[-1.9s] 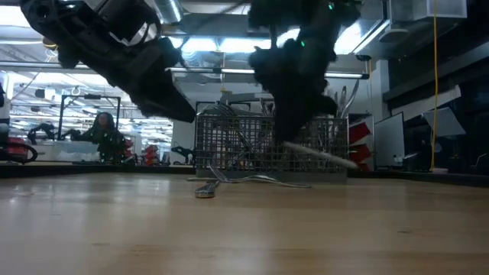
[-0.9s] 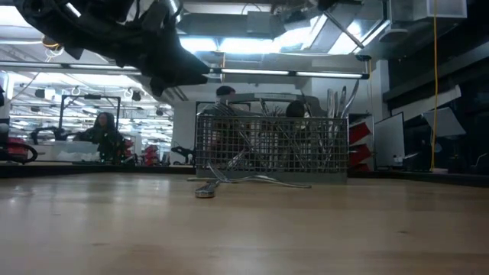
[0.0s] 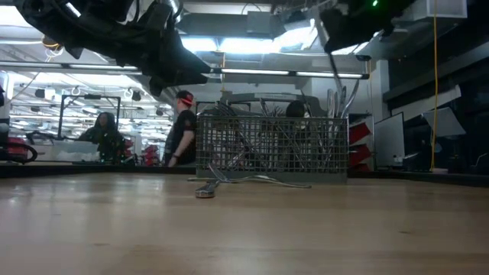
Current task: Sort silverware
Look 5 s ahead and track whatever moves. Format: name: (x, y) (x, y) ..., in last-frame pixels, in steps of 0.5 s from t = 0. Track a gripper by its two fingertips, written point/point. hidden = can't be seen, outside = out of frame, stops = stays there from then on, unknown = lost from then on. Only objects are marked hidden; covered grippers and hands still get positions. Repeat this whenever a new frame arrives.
silver table knife: (329, 50) (316, 86) (317, 95) (318, 112) (318, 124) stops
robot's left gripper: (208, 80)/(211, 72) (207, 81)/(210, 74) (207, 81)/(210, 73) (207, 82)/(210, 74) (207, 80)/(210, 72) (206, 75)/(209, 61) (214, 72)/(219, 55) (254, 102)/(258, 93) (249, 155)/(248, 159) (245, 155)/(245, 159) (245, 177)/(245, 183)
robot's right gripper: (331, 46)/(335, 45) (317, 80)/(320, 79) (319, 94)/(322, 94) (322, 105)/(327, 104) (317, 94)/(325, 93) (318, 79)/(323, 82) (328, 80)/(329, 88) (352, 70)/(346, 82) (372, 57)/(360, 71) (377, 54)/(363, 67) (380, 53)/(365, 67)

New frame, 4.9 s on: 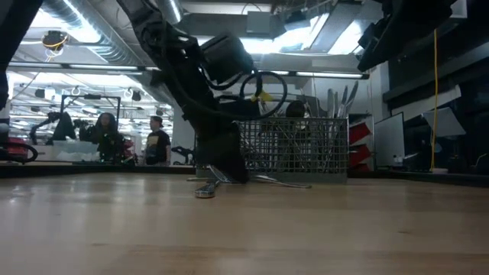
silver fork: (258, 180) (259, 180) (259, 172) (257, 132) (247, 90) (237, 99) (227, 108) (234, 127) (237, 131) (240, 134) (241, 135)
robot's left gripper: (245, 175)/(245, 182) (242, 187)/(243, 190) (244, 188)/(244, 188) (246, 146)/(246, 146) (229, 68)/(229, 68) (215, 55)/(215, 55) (218, 87)/(218, 87) (231, 103)/(230, 103) (243, 99)/(243, 100) (245, 100)/(244, 102) (252, 90)/(247, 101)

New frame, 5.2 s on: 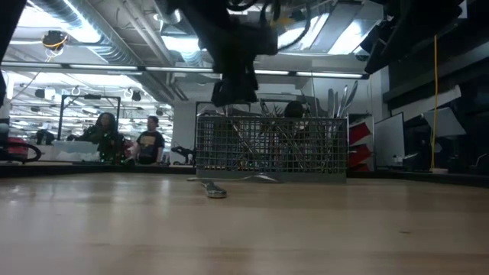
silver spoon: (235, 179) (235, 179) (235, 179) (235, 179) (236, 179) (239, 174) (263, 136) (301, 73) (304, 50) (298, 63) (304, 92)
robot's left gripper: (256, 87)/(255, 98) (259, 133)/(261, 136) (245, 167)/(248, 172) (241, 173)/(245, 179) (245, 183)/(248, 187) (248, 185)/(249, 185) (267, 141)/(267, 141) (314, 66)/(315, 66) (317, 23)/(317, 23) (301, 51)/(301, 51) (312, 88)/(312, 88)
robot's right gripper: (390, 55)/(372, 70) (395, 53)/(376, 69) (395, 53)/(376, 69) (396, 53)/(376, 69) (397, 52)/(377, 68) (396, 52)/(376, 68) (379, 34)/(365, 49) (396, 40)/(383, 51) (412, 26)/(395, 38) (415, 22)/(397, 33) (414, 24)/(396, 33)

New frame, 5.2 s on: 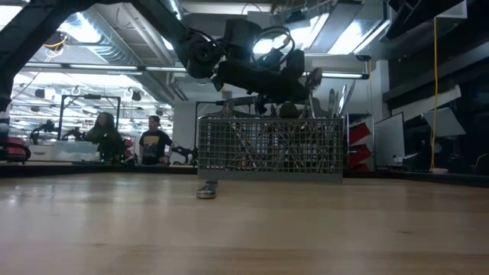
silver spoon: (306, 103) (308, 108) (307, 130) stops
silver table knife: (208, 189) (208, 189) (208, 189) (208, 189) (208, 189) (208, 189) (208, 189) (208, 189) (208, 189) (209, 189) (232, 189)
robot's left gripper: (313, 94)/(313, 94) (312, 100)/(313, 100) (308, 99)/(314, 95) (291, 79)/(296, 76) (249, 65)/(251, 61) (178, 62)/(175, 55) (138, 102)/(132, 95) (121, 109)/(112, 102) stops
robot's right gripper: (414, 24)/(396, 34) (414, 24)/(396, 34) (413, 24)/(396, 33) (410, 19)/(396, 33) outside/(311, 11) (236, 98)/(254, 115) (196, 132)/(222, 146) (194, 163)/(222, 172) (199, 173)/(227, 182) (210, 181)/(229, 186) (220, 187)/(227, 189)

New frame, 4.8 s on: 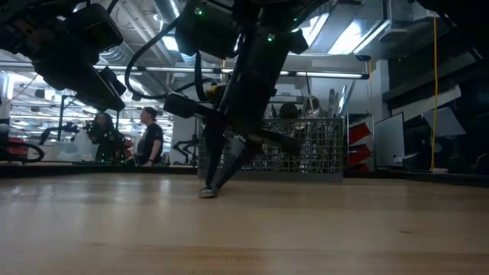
silver table knife: (210, 189) (266, 189) (279, 190) (292, 190) (300, 191) (299, 191) (296, 191) (294, 190) (287, 190) (254, 188) (216, 187)
robot's left gripper: (120, 109)/(111, 103) (120, 109)/(111, 103) (120, 110)/(111, 104) (120, 110)/(110, 104) (120, 110)/(110, 104) (120, 110)/(111, 104) (120, 110)/(111, 104) (102, 80)/(90, 72) (89, 42)/(75, 31) (92, 19)/(80, 7) (80, 24)/(68, 12)
robot's right gripper: (209, 182)/(218, 185) (263, 195)/(267, 195) (289, 189)/(293, 188) (289, 185)/(293, 185) (283, 188)/(302, 186) (282, 191)/(301, 189) (285, 192)/(290, 192) (283, 192)/(288, 192) (282, 192)/(287, 191) (243, 182)/(247, 182) (209, 170)/(213, 170)

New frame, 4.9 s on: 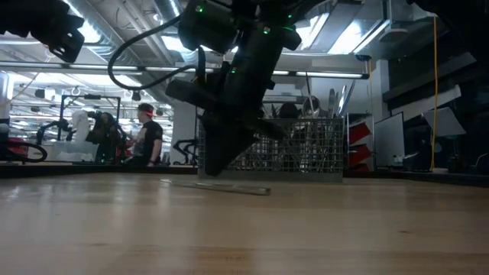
silver table knife: (216, 187) (213, 187) (213, 187) (213, 187) (216, 187) (220, 188) (225, 187) (239, 188) (254, 189) stops
robot's left gripper: (82, 23)/(69, 11) (77, 38)/(64, 28) (84, 42)/(72, 32) (87, 55)/(75, 46) (87, 56)/(75, 47) (87, 57)/(75, 48) (87, 57)/(75, 48) (87, 57)/(75, 49) (87, 57)/(75, 49) (87, 58)/(74, 50) (86, 63)/(73, 55)
robot's right gripper: (209, 170)/(213, 170) (181, 156)/(186, 158) (179, 158)/(198, 164) (194, 172)/(213, 176) (200, 197)/(217, 196) (210, 198)/(227, 195) (218, 199)/(234, 196) (245, 190)/(259, 184) (246, 191)/(263, 187) (246, 202)/(261, 199) (246, 201)/(250, 200)

